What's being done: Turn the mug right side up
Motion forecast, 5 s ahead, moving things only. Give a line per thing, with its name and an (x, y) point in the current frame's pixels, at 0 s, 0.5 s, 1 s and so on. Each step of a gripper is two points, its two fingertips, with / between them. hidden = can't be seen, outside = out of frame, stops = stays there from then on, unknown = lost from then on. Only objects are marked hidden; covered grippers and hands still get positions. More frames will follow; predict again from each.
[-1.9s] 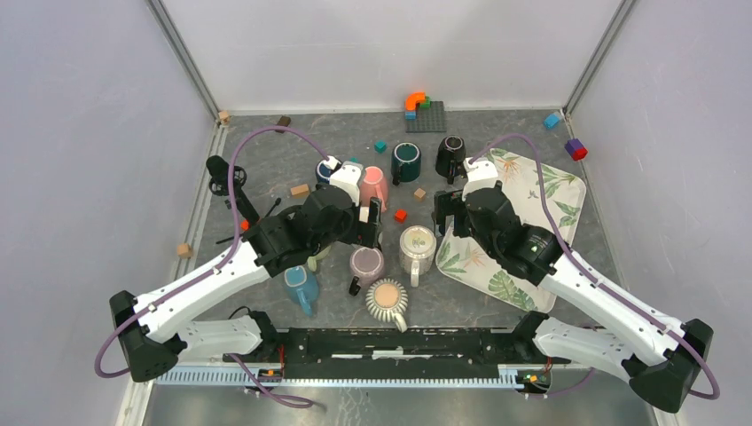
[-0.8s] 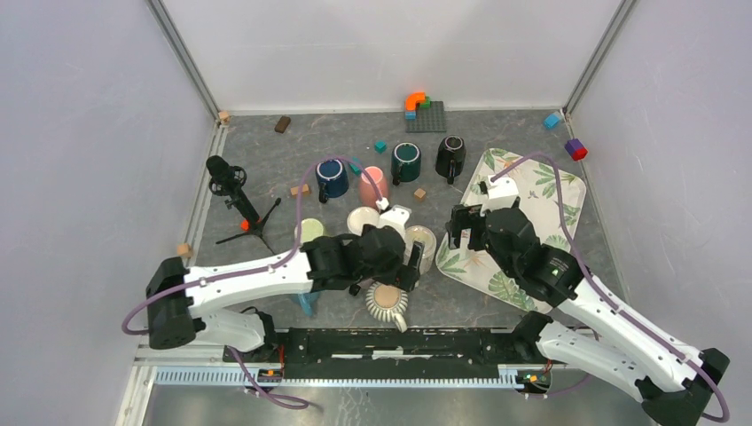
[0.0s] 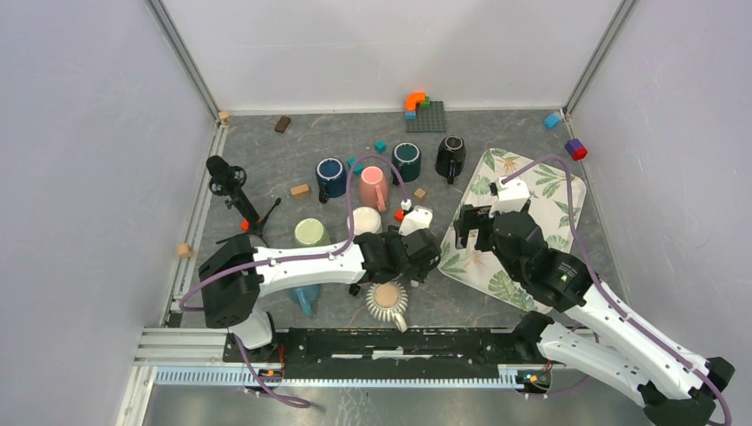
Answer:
floral mug with yellow interior: (417, 248) (417, 248) (418, 241) (418, 236) (423, 216) (432, 185) (446, 167) (453, 160) stops
robot's left gripper: (399, 259)/(422, 266) (400, 251)/(414, 254) (398, 239)/(410, 242) (403, 240)/(409, 242) (407, 225)/(413, 227) (419, 198)/(425, 199) (432, 186)/(438, 187) (440, 179)/(445, 179) (441, 181)/(446, 181) (443, 179)/(446, 180) (435, 183)/(444, 184)
robot's right gripper: (455, 221)/(492, 217) (450, 227)/(486, 221) (447, 236)/(482, 231) (443, 247)/(475, 242) (427, 248)/(455, 242) (417, 231)/(436, 223) (425, 218)/(431, 212) (433, 209)/(428, 200) (436, 200)/(429, 194) (433, 194)/(432, 193) (430, 194)/(431, 191)

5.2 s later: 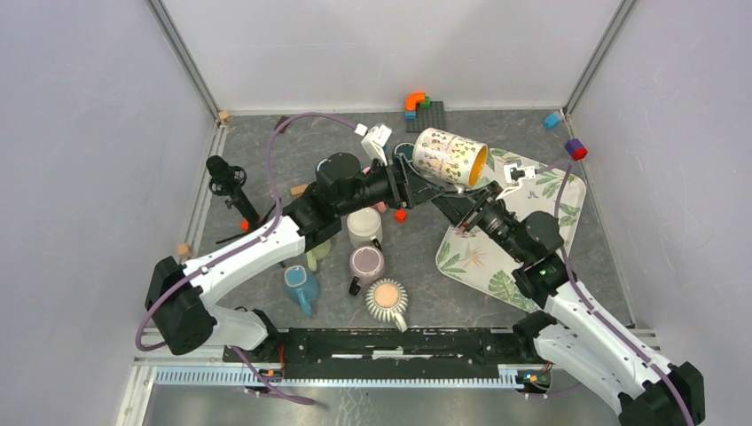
floral mug with yellow interior: (450, 158) (469, 193) (487, 229) (499, 204) (497, 184) (475, 179) (459, 180) (463, 193) (472, 207) (471, 213) (472, 213)
robot's left gripper: (429, 187)/(444, 189) (423, 193)/(442, 196) (404, 206)/(425, 211) (401, 212)/(421, 217) (412, 225)/(432, 227) (425, 227)/(444, 223) (441, 204)/(458, 199) (447, 206)/(465, 201) (457, 216)/(475, 213) (455, 217)/(471, 215) (449, 216)/(461, 214)
robot's right gripper: (433, 193)/(436, 191) (457, 205)/(464, 205) (484, 199)/(491, 200) (502, 178)/(508, 179) (500, 159)/(506, 160) (482, 160)/(489, 159) (465, 167)/(470, 166) (466, 174)/(471, 173) (471, 195)/(476, 194) (474, 199)/(478, 199) (475, 210)/(479, 209)

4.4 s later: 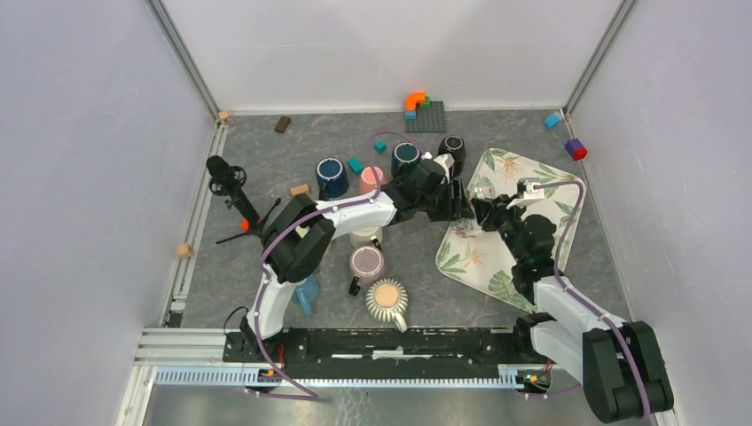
floral mug with yellow interior: (471, 213) (472, 213) (473, 213) (475, 213) (477, 213) (482, 213) (483, 217) (484, 223) (487, 213) (487, 192) (483, 186)
robot's left gripper: (455, 216)/(472, 215) (449, 217)/(461, 216) (451, 210)/(466, 206) (468, 205)/(486, 200) (458, 214)/(476, 211) (462, 215)/(476, 213) (467, 220)/(477, 219) (465, 229)/(472, 228) (439, 198)/(451, 194) (436, 194)/(449, 190) (431, 196)/(445, 192)
robot's right gripper: (473, 198)/(478, 197) (475, 209)/(479, 208) (475, 213)/(479, 212) (474, 215)/(478, 214) (467, 218)/(472, 217) (464, 220)/(468, 219) (464, 225)/(467, 224) (461, 235)/(463, 234) (457, 220)/(459, 219) (463, 197)/(466, 196) (461, 187)/(463, 186)

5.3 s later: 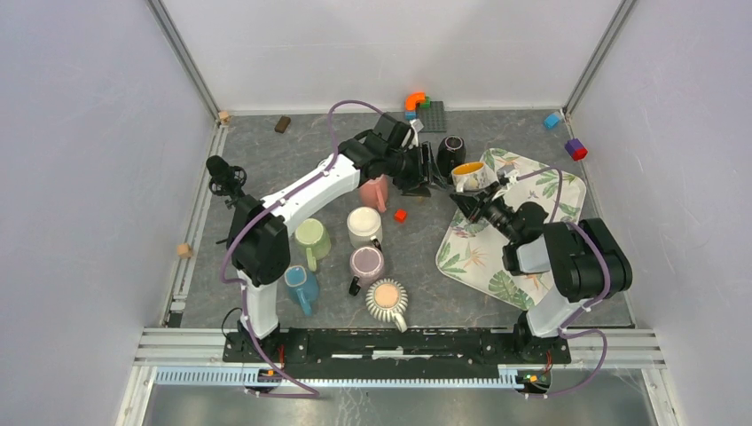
floral mug with yellow interior: (472, 180) (469, 187) (469, 187) (470, 187) (470, 187) (474, 192) (482, 197) (489, 192) (497, 182) (504, 172) (503, 168)
robot's left gripper: (431, 194)/(446, 189) (446, 197)/(460, 195) (448, 202)/(462, 200) (455, 201)/(460, 201) (457, 195)/(464, 195) (465, 199)/(470, 200) (471, 204)/(477, 207) (477, 196)/(482, 200) (483, 188)/(488, 191) (492, 175)/(497, 178) (482, 169)/(502, 182)
robot's right gripper: (451, 192)/(453, 191) (446, 207)/(448, 206) (445, 208)/(447, 206) (445, 209)/(446, 207) (444, 209)/(461, 195) (468, 202)/(495, 195) (509, 183)/(544, 194) (549, 172)/(586, 191) (532, 181)/(567, 197) (526, 186)/(561, 201) (520, 187)/(555, 199)

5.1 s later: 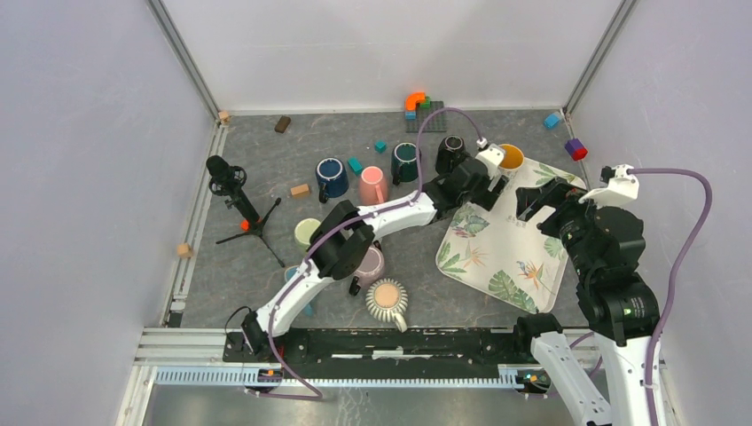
round striped mug: (387, 300) (387, 300) (387, 300) (387, 300) (387, 300) (387, 300) (391, 291) (398, 280) (403, 263) (399, 213) (396, 179)
robot's left gripper: (471, 176)/(496, 192) (430, 165)/(461, 178) (359, 210)/(392, 216) (331, 249)/(363, 254) (333, 251)/(364, 256) (329, 247)/(360, 251) (330, 247)/(360, 250) (333, 246)/(363, 248) (342, 244)/(370, 244) (359, 233)/(381, 229) (383, 222)/(393, 216)
robot's right gripper: (520, 188)/(555, 199) (488, 200)/(522, 207) (433, 227)/(466, 223) (435, 246)/(467, 240) (405, 309)/(433, 290) (395, 322)/(415, 306) (396, 322)/(408, 312) (407, 311)/(409, 309) (415, 284)/(418, 282) (406, 235)/(410, 234) (395, 203)/(397, 203)

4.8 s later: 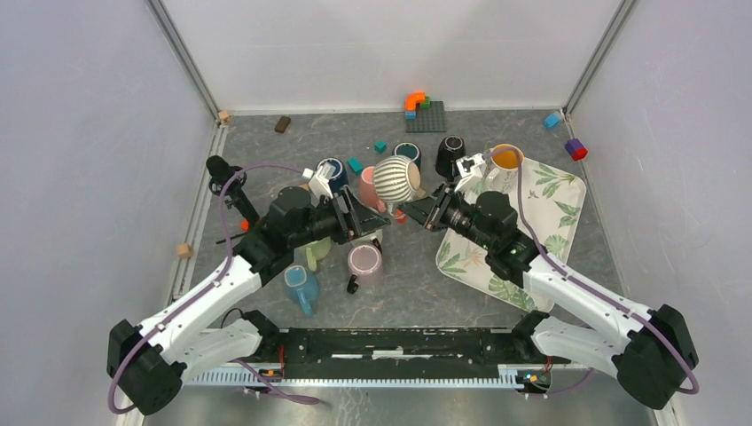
round striped mug: (396, 180) (396, 176) (395, 171) (397, 172) (403, 182) (409, 193) (436, 195) (469, 211) (485, 226) (483, 228) (481, 217)
robot's left gripper: (375, 227)/(389, 220) (392, 210)/(396, 206) (394, 206)/(396, 204) (397, 205)/(398, 202) (396, 207)/(397, 205) (398, 210)/(401, 208) (427, 201)/(431, 199) (466, 210)/(471, 209) (479, 234)/(484, 236) (478, 238)/(483, 240) (486, 222)/(491, 224)
robot's right gripper: (399, 206)/(402, 206) (394, 201)/(395, 201) (394, 197)/(395, 197) (395, 196)/(396, 196) (395, 201)/(398, 201) (400, 215)/(415, 214) (420, 217)/(442, 217) (472, 181)/(500, 181) (477, 182)/(507, 182) (468, 184)/(498, 183) (467, 184)/(498, 184)

